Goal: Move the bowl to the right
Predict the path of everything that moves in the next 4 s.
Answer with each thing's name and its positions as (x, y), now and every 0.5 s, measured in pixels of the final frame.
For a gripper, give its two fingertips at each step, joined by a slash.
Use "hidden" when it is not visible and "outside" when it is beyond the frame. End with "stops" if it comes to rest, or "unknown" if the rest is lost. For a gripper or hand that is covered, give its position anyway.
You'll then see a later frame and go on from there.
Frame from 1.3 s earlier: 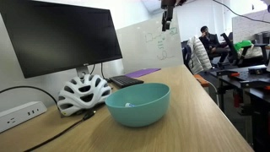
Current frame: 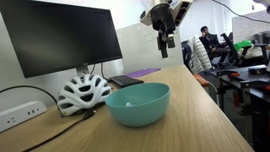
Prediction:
teal bowl: (138, 104) (138, 104) (138, 104) (149, 102) (146, 93) (148, 77) (162, 69) (178, 70) (184, 71)
gripper: (165, 57)/(172, 48) (160, 77)/(163, 71) (156, 91)/(156, 90) (154, 95)/(154, 95) (150, 92)/(150, 92) (145, 74)/(145, 74) (161, 64)/(161, 64) (174, 68)/(174, 68) (177, 69)/(178, 69)

